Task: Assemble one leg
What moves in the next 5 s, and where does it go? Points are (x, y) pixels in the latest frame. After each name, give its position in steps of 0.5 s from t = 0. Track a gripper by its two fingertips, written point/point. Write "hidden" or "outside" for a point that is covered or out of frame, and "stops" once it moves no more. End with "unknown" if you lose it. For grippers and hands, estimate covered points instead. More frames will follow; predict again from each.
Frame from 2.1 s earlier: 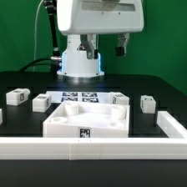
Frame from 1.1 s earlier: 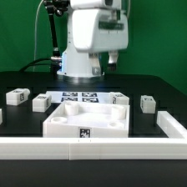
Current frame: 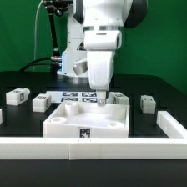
white square tabletop: (89, 121) (89, 121) (89, 120) (89, 120) (95, 121) (102, 123) (115, 125) (127, 127) (131, 128) stops
gripper: (101, 103)/(103, 97) (103, 116)/(105, 108) (103, 114)/(104, 110) (103, 113)/(104, 112) (103, 113)/(103, 112) (107, 115)/(106, 114) (112, 116)/(112, 115) (126, 118)/(125, 117) (130, 119)/(129, 117) (132, 123)/(127, 114) (132, 119)/(128, 110)

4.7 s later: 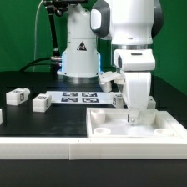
gripper: (132, 123)/(127, 114) (134, 106)/(131, 99) (137, 95)/(138, 90) (136, 96)/(150, 92) (137, 98)/(159, 95) (141, 98)/(167, 95) (141, 98)/(167, 96) (140, 97)/(166, 95) (139, 97)/(165, 96) (137, 102)/(162, 101) (138, 106)/(163, 105)

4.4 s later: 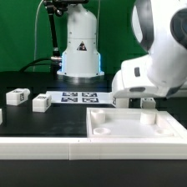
white table leg with tags: (148, 104) (148, 104) (149, 104) (151, 94) (152, 83) (154, 78) (157, 75) (163, 70) (159, 73) (157, 77) (160, 88)
gripper: (137, 100)/(162, 99) (138, 105)/(163, 104) (142, 108)/(159, 107) (145, 107)/(156, 107) (146, 91)/(157, 91) (149, 82)/(161, 82) (153, 72)/(165, 71) (159, 66)/(173, 65) (151, 67)/(165, 65) (150, 64)/(164, 63) (154, 74)/(169, 74)

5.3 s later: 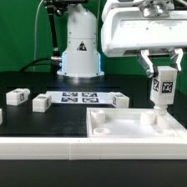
white table leg with tags: (164, 90) (167, 98) (167, 106) (166, 114) stops
gripper: (156, 75)/(172, 74) (159, 83)/(174, 82) (159, 92)/(174, 91) (159, 100)/(174, 99) (159, 103)/(174, 102) (150, 105)/(182, 102) (150, 99)/(182, 97) (153, 102)/(185, 98) (152, 103)/(185, 96) (153, 104)/(185, 98) (161, 103)/(176, 100)

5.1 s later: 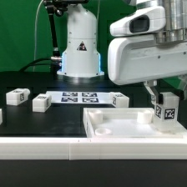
gripper: (161, 103)/(176, 100) (159, 103)/(176, 101) (158, 102)/(174, 103) (160, 101)/(172, 104) (149, 100)/(180, 104) (152, 103)/outside (153, 105)/outside (158, 106)/(182, 106) (161, 106)/(177, 106) (159, 106)/(175, 108) (159, 105)/(172, 110)

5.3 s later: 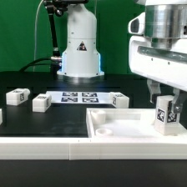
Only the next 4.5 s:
white square tabletop: (133, 129) (133, 129) (133, 129) (133, 129) (133, 129) (131, 128) (129, 128) (131, 128) (133, 129) (133, 129)
gripper: (160, 105)/(171, 110) (155, 102)/(181, 112) (152, 103)/outside (153, 108)/outside (151, 110)/(185, 109) (158, 110)/(176, 109) (158, 110)/(174, 110) (158, 110)/(174, 113) (159, 109)/(172, 114) (161, 108)/(168, 113)

